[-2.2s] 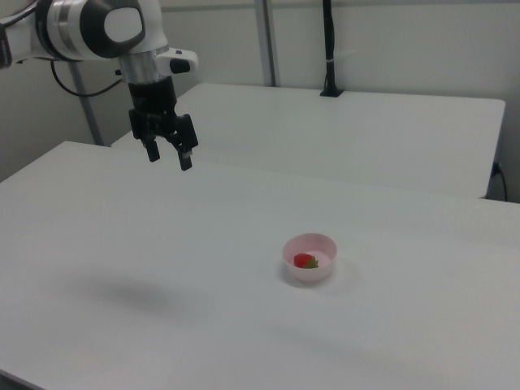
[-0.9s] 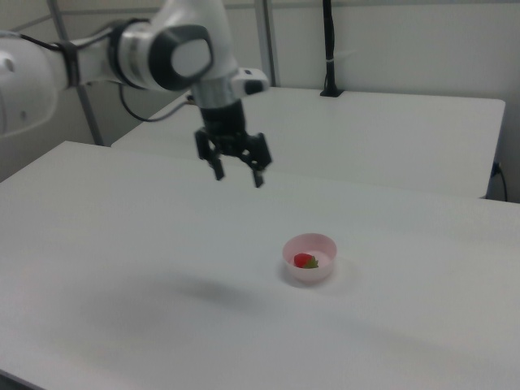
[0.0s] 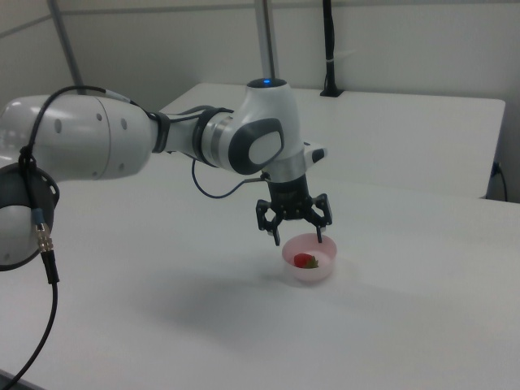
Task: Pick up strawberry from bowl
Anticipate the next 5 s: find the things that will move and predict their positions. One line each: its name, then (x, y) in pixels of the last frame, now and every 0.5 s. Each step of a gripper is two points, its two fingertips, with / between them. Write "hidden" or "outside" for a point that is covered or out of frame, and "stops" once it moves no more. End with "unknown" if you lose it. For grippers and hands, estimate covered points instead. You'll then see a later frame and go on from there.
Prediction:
gripper: (320, 241)/(281, 244) (331, 254)/(295, 258) (331, 259)/(298, 264) (330, 256)/(296, 261) (331, 246)/(298, 251) (326, 251)/(294, 254) (322, 255)/(290, 258) (322, 257)/(289, 259) (323, 257)/(289, 262) (327, 265)/(294, 274) (324, 265)/(294, 274)

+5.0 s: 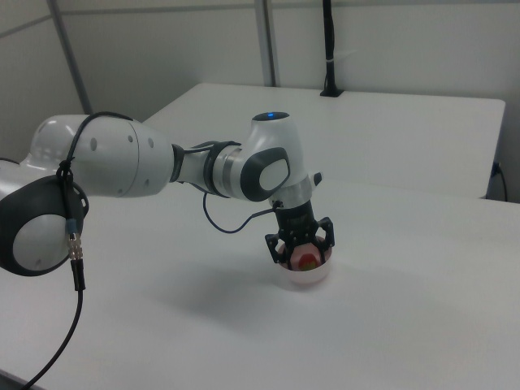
red strawberry: (307, 262) (309, 264) (310, 265) (310, 265) (309, 260) (308, 255) (307, 250) (330, 269) (358, 296) (377, 314) (377, 317)
gripper: (324, 265)/(294, 274) (323, 261)/(298, 269) (319, 255)/(293, 262) (326, 261)/(295, 267) (324, 266)/(297, 272) (320, 271)/(300, 275) (320, 258)/(302, 261) (318, 249)/(299, 251) (373, 290)/(350, 291) (400, 293)/(360, 294) (317, 197)/(275, 196)

